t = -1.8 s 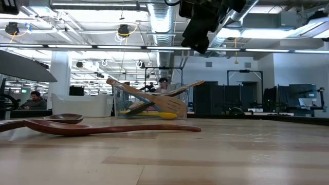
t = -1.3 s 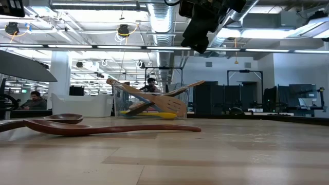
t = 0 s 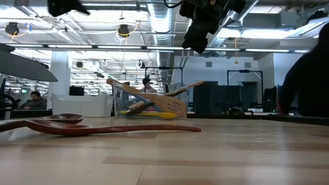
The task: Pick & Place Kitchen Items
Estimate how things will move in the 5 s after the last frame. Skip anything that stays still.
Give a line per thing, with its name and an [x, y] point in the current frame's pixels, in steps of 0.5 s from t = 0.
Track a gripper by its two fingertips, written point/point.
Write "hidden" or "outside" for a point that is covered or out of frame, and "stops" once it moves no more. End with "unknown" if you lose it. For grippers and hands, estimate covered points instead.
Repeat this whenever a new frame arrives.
robot's left gripper: [89, 16]/[91, 2] [114, 11]/[115, 2] [116, 18]/[117, 13] [118, 19]/[119, 13] [118, 18]/[119, 12] [119, 18]/[120, 13] [123, 13]/[124, 7] [135, 15]/[136, 10] [138, 19]/[139, 15] [138, 17]/[139, 13] [140, 43]/[141, 38]
robot's right gripper: [186, 39]/[184, 46] [202, 39]/[197, 44] [203, 46]/[199, 50] [191, 39]/[188, 44] [170, 21]/[168, 26] [168, 20]/[167, 25] [168, 19]/[166, 24] [164, 14]/[162, 20] [178, 32]/[176, 36] [188, 29]/[186, 33] [223, 12]/[220, 16]

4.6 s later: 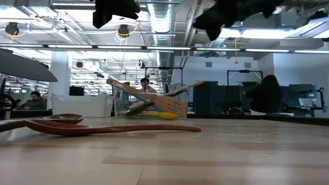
dark wooden spoon: [41, 122] [41, 122] [41, 122] [41, 121] [42, 121] [53, 121] [97, 121] [125, 121] [129, 121] stops
robot's left gripper: [138, 17]/[139, 13] [133, 58]/[134, 54] [91, 87]/[94, 84] [82, 93]/[82, 93] [70, 114]/[70, 114] [92, 124]/[92, 124] [135, 122]/[135, 122] [159, 114]/[159, 114] [168, 98]/[169, 97] [142, 47]/[141, 47] [117, 37]/[117, 37]
robot's right gripper: [194, 23]/[192, 27] [226, 11]/[222, 15] [225, 16]/[221, 20] [222, 21]/[219, 25] [222, 22]/[219, 26] [222, 22]/[219, 26] [222, 22]/[219, 26] [222, 22]/[219, 26] [210, 40]/[207, 43] [191, 53]/[189, 56] [165, 78]/[165, 78]

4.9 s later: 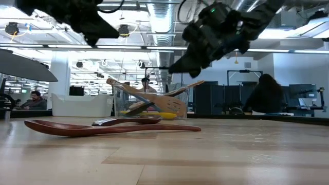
dark wooden spoon: [129, 121] [129, 121] [129, 121] [129, 121] [129, 121] [134, 110] [138, 106] [141, 103] [143, 105] stops
robot's left gripper: [121, 35]/[121, 35] [114, 38]/[114, 38] [115, 37]/[115, 37] [115, 36]/[115, 36] [115, 35]/[115, 35] [116, 34]/[116, 34] [116, 34]/[116, 34] [116, 34]/[116, 34] [112, 36]/[112, 36] [111, 40]/[111, 39] [121, 22]/[121, 22]
robot's right gripper: [169, 69]/[168, 70] [150, 102]/[150, 102] [148, 108]/[148, 108] [152, 114]/[152, 114] [147, 110]/[147, 110] [157, 119]/[157, 119] [167, 126]/[167, 126] [175, 129]/[175, 129] [178, 129]/[178, 129] [179, 124]/[179, 124] [178, 123]/[178, 123]

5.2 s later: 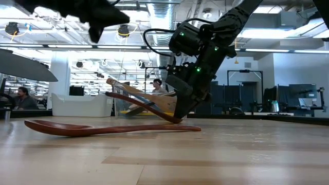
robot's left gripper: [129, 21]/[129, 21] [143, 40]/[143, 40] [128, 70]/[128, 70] [121, 86]/[123, 85] [123, 98]/[128, 96] [123, 117]/[128, 116] [130, 113]/[135, 112] [132, 112]/[134, 112] stops
robot's right gripper: [177, 122]/[177, 122] [176, 122]/[176, 122] [176, 122]/[176, 122] [175, 121]/[175, 121] [174, 121]/[174, 121] [174, 121]/[174, 121] [174, 120]/[174, 120] [174, 120]/[174, 120] [174, 121]/[174, 121] [173, 121]/[173, 121] [182, 84]/[182, 84]

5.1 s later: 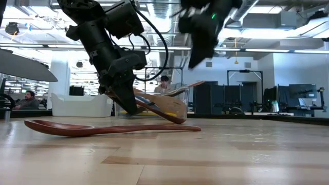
dark wooden spoon: [148, 107] [151, 84] [145, 43] [143, 63] [143, 83] [144, 88] [145, 90] [145, 92] stops
robot's left gripper: [134, 111]/[136, 111] [142, 86]/[142, 85] [138, 34]/[138, 33] [135, 61]/[136, 60] [136, 86]/[138, 85] [136, 88]/[138, 87] [136, 88]/[138, 87] [136, 87]/[140, 86] [134, 87]/[138, 86] [135, 78]/[139, 77] [143, 43]/[145, 36]
robot's right gripper: [190, 70]/[190, 70] [225, 45]/[225, 45] [238, 78]/[238, 78] [234, 74]/[234, 74] [234, 74]/[234, 74] [234, 75]/[234, 75] [234, 75]/[234, 75] [234, 75]/[234, 75] [234, 75]/[234, 75] [234, 75]/[234, 75] [232, 72]/[232, 72]

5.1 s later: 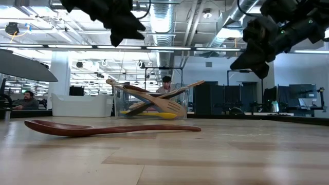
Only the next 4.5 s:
dark wooden spoon: [105, 129] [105, 129] [105, 129] [106, 129] [107, 129] [107, 129] [108, 129] [111, 129] [126, 126] [155, 121]
robot's left gripper: [144, 38]/[145, 31] [146, 21]/[146, 14] [139, 3]/[139, 2] outside stops
robot's right gripper: [231, 68]/[231, 68] [231, 40]/[231, 40] [218, 48]/[218, 48] [177, 95]/[177, 95] [170, 123]/[166, 123] [170, 121]/[165, 121] [170, 116]/[165, 118] [177, 144]/[173, 143] [176, 142]/[175, 142] [186, 132]/[186, 131]

